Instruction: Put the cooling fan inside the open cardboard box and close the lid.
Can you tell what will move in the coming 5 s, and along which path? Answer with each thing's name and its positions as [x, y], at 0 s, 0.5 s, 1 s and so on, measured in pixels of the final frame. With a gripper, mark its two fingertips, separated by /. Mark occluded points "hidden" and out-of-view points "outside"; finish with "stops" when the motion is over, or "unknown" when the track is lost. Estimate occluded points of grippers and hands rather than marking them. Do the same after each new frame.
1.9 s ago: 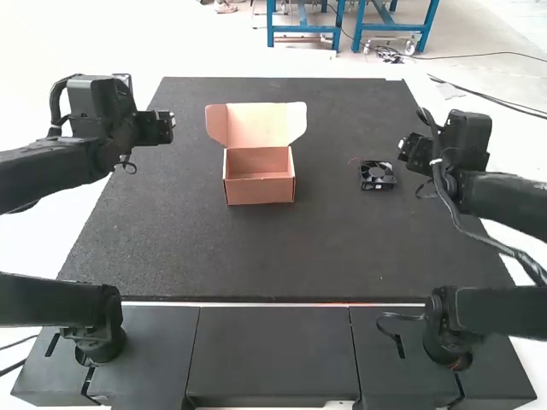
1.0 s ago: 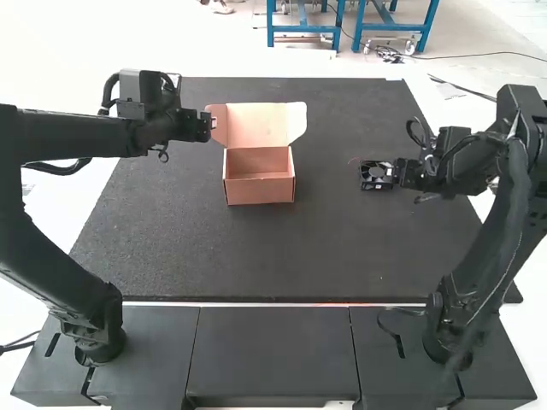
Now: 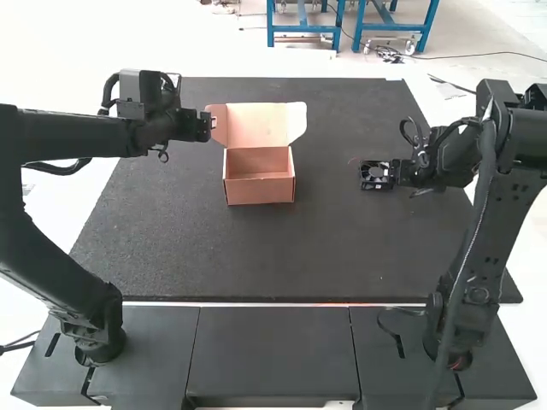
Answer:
black cooling fan: [377, 175] [377, 175] [377, 175] [377, 175] [377, 175] [375, 183] [368, 196] [335, 186] [279, 172] [256, 159] [256, 155]
robot's right gripper: [386, 173]/[415, 174] [386, 177]/[412, 177] [388, 175]/[409, 174] [390, 176]/[397, 175] [390, 176]/[390, 176] [389, 175]/[389, 175] [388, 190]/[388, 190] [340, 172]/[340, 172] [274, 157]/[274, 157] [271, 148]/[271, 148] [270, 148]/[270, 148]

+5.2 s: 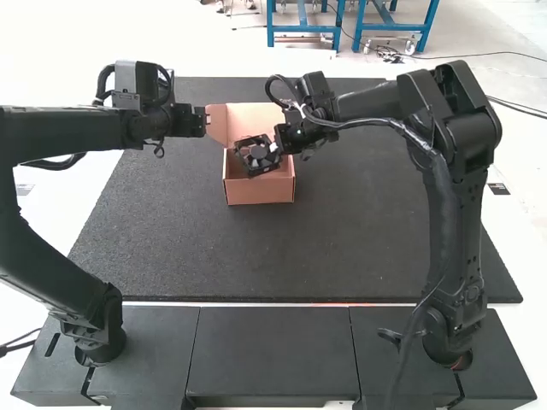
black cooling fan: [257, 155] [259, 157] [260, 159] [262, 161] [264, 166] [264, 168] [265, 171] [266, 175] stops
robot's left gripper: [169, 118]/[205, 118] [169, 120]/[204, 119] [169, 118]/[204, 118] [169, 119]/[204, 118] [169, 117]/[204, 116] [169, 120]/[205, 119] [168, 121]/[204, 120] [161, 121]/[197, 119] [158, 119]/[193, 117] [179, 119]/[213, 117] [171, 114]/[205, 112]
robot's right gripper: [273, 148]/[273, 148] [280, 140]/[280, 140] [277, 146]/[277, 146] [275, 152]/[275, 152] [273, 153]/[277, 152] [268, 155]/[282, 151] [257, 165]/[279, 158] [263, 174]/[285, 164] [251, 166]/[275, 156] [281, 99]/[309, 92] [296, 104]/[324, 98]

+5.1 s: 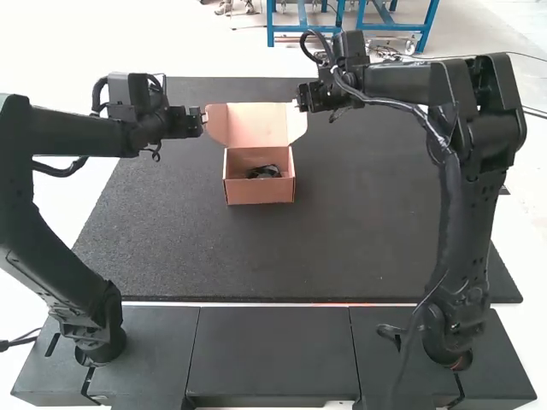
robot's left gripper: [170, 118]/[203, 115] [171, 118]/[204, 115] [171, 118]/[204, 115] [171, 114]/[204, 111] [176, 111]/[208, 108] [184, 117]/[212, 115] [201, 116]/[209, 115] [210, 117]/[210, 117] [216, 116]/[216, 116] [227, 123]/[228, 123] [227, 143]/[227, 143]
robot's right gripper: [295, 103]/[323, 96] [295, 112]/[321, 106] [303, 110]/[313, 107] [303, 107]/[305, 107] [302, 107]/[302, 107] [301, 107]/[301, 107] [301, 107]/[301, 107] [301, 108]/[301, 107] [295, 107]/[295, 107] [285, 115]/[285, 115] [282, 146]/[282, 146]

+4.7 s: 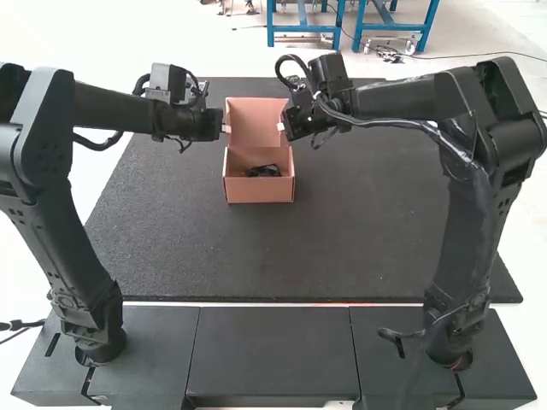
cardboard box with lid: [258, 150] [257, 154] [254, 161] [253, 164] [253, 164] [253, 164] [253, 164] [253, 165] [254, 174] [257, 181] [260, 186]
robot's left gripper: [227, 129]/[227, 129] [227, 147]/[227, 147] [222, 161]/[222, 161] [217, 178]/[224, 178] [209, 181]/[233, 181] [208, 150]/[235, 150] [235, 87]/[261, 86] [235, 118]/[260, 117] [232, 142]/[258, 140] [236, 158]/[263, 158] [241, 163]/[267, 163]
robot's right gripper: [280, 127]/[280, 127] [283, 150]/[283, 150] [280, 163]/[280, 163] [279, 179]/[279, 179] [272, 177]/[284, 171] [257, 157]/[282, 144] [256, 165]/[281, 152] [256, 173]/[280, 159] [256, 176]/[280, 162] [258, 182]/[281, 169] [259, 186]/[282, 173]

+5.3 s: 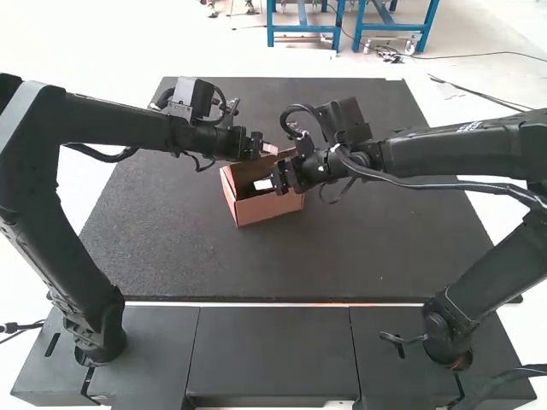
robot's left gripper: [247, 152]/[272, 149] [228, 110]/[252, 100] [211, 137]/[234, 126] [176, 134]/[200, 121] [171, 135]/[196, 123] [162, 127]/[188, 115] [147, 112]/[177, 102] [113, 105]/[156, 101] [96, 123]/[143, 120] [80, 128]/[132, 127] [82, 144]/[134, 144]
robot's right gripper: [259, 186]/[282, 173] [255, 169]/[280, 159] [238, 134]/[264, 125] [243, 165]/[267, 155] [251, 193]/[274, 181] [250, 189]/[275, 178] [266, 130]/[296, 122] [351, 114]/[392, 107] [399, 128]/[446, 124] [411, 132]/[462, 128] [425, 127]/[480, 125]

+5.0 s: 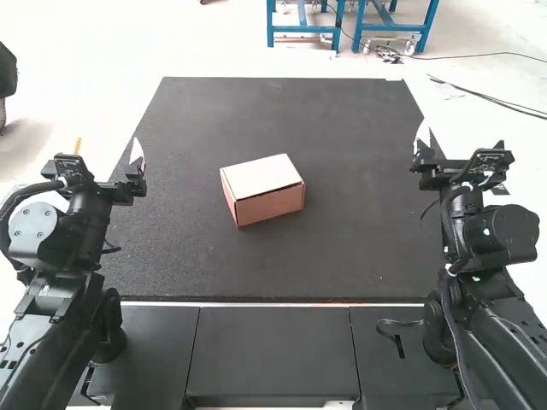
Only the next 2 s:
robot's left gripper: [82, 144]/[134, 144] [103, 162]/[150, 165] [116, 170]/[161, 176] [119, 176]/[163, 183] [119, 176]/[163, 183]
robot's right gripper: [425, 127]/[480, 125] [412, 155]/[461, 152] [399, 186]/[442, 183] stops

